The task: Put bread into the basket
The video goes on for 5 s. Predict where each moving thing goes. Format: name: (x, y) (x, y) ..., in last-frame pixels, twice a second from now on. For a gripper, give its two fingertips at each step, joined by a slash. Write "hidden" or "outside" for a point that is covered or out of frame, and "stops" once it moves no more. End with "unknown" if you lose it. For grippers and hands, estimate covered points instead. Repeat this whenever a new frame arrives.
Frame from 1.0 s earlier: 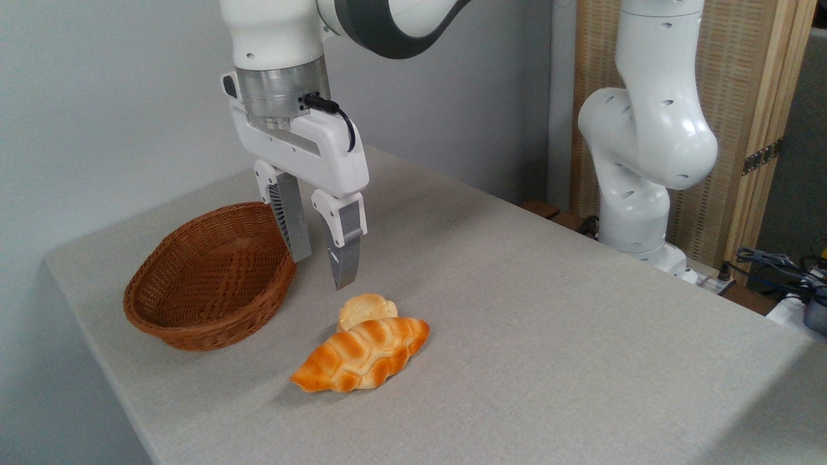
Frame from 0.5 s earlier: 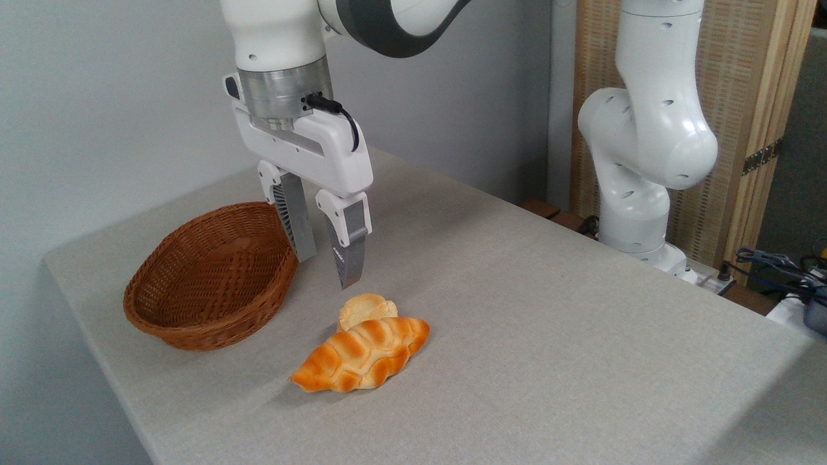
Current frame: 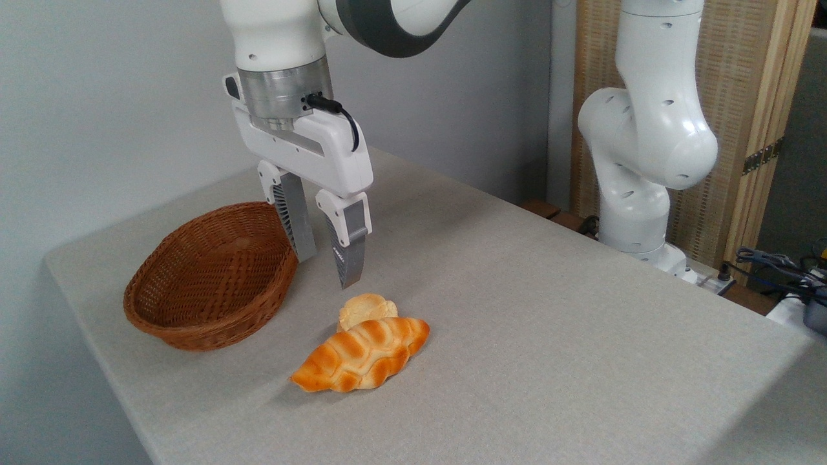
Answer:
orange striped croissant: (362, 355) (362, 355) (362, 355) (362, 355) (362, 355) (363, 357) (354, 354) (324, 342) (278, 309) (221, 262) (199, 287)
robot gripper: (308, 260)/(349, 287) (309, 261)/(351, 288) (325, 278)/(367, 308) (333, 316)/(372, 350) (338, 342)/(376, 377) (342, 353)/(374, 383) (335, 350)/(358, 373) (306, 336)/(327, 358) (262, 303)/(284, 323) (208, 257)/(231, 274) (184, 269)/(211, 280)

